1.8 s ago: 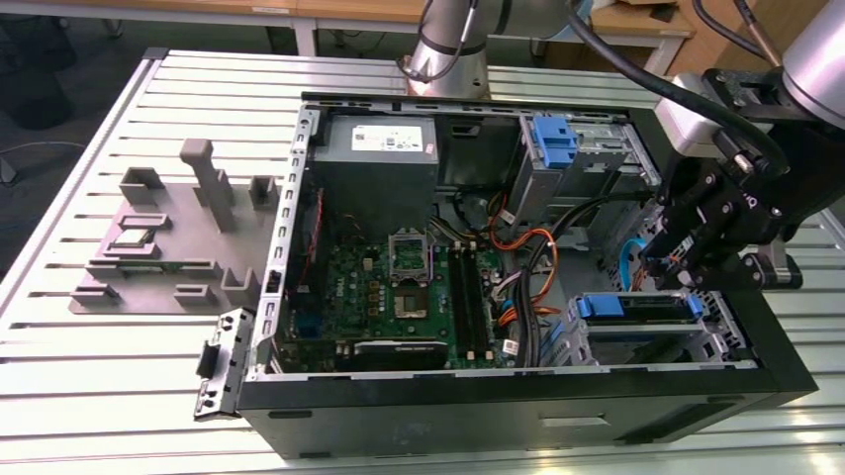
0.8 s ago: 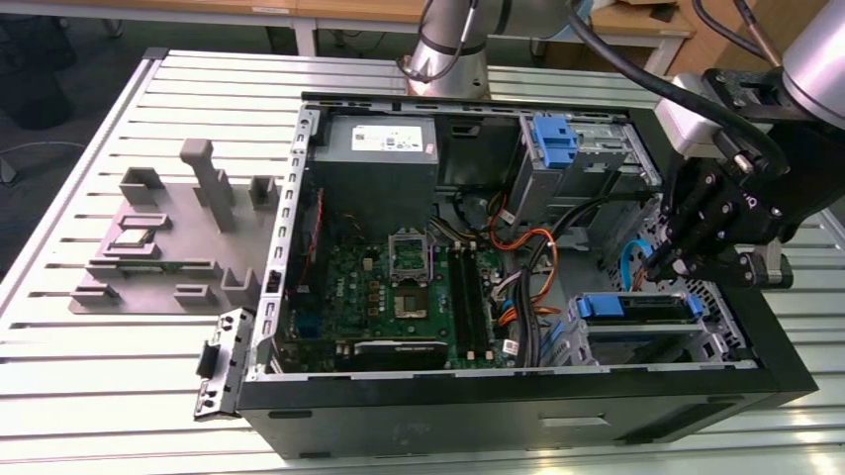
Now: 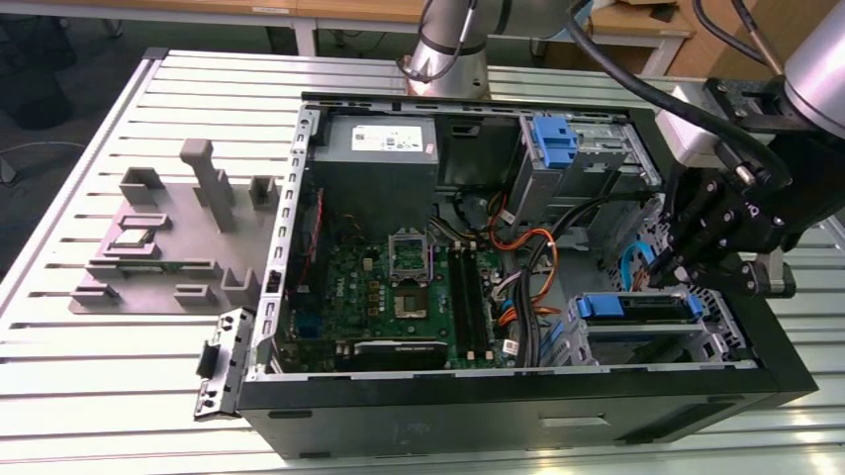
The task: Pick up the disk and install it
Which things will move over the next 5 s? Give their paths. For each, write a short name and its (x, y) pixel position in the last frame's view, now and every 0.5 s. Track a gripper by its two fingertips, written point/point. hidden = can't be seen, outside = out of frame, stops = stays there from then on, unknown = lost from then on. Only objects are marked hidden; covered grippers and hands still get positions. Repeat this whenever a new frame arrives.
black robot gripper: (647, 273)/(652, 284) (646, 275)/(651, 286) (644, 278)/(650, 288) (643, 280)/(648, 291) (642, 282)/(647, 293) (641, 283)/(646, 294) stops

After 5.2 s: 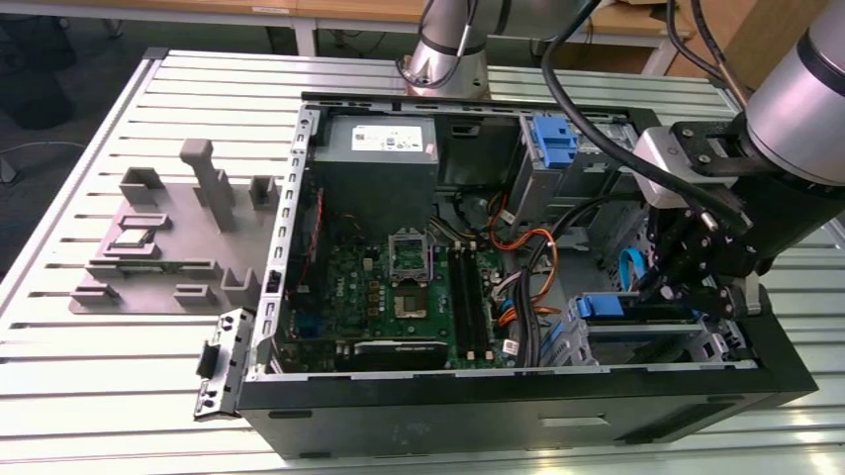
black robot gripper: (636, 288)/(642, 298) (635, 290)/(640, 300) (634, 288)/(641, 304) (631, 284)/(643, 309) (633, 281)/(645, 308) (639, 276)/(651, 302) (644, 270)/(656, 297) (646, 267)/(658, 294) stops

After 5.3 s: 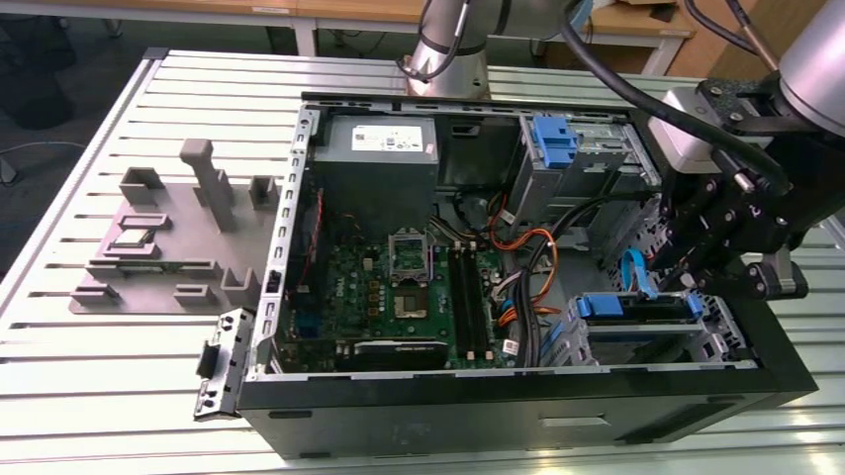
black robot gripper: (651, 263)/(663, 289) (656, 262)/(668, 288) (662, 262)/(674, 288) (666, 260)/(678, 286) (667, 257)/(679, 284) (668, 254)/(680, 281) (669, 251)/(681, 278) (670, 249)/(682, 276) (674, 251)/(686, 277) stops

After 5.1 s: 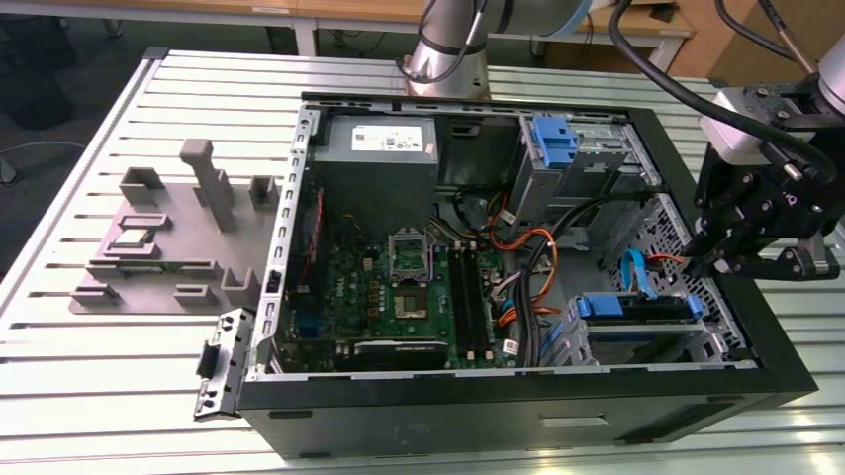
black robot gripper: (679, 252)/(688, 277) (681, 261)/(687, 273) (676, 260)/(681, 272) (670, 263)/(675, 275) (668, 267)/(673, 278) (671, 274)/(676, 286) (672, 281)/(677, 293) (673, 286)/(678, 297) stops

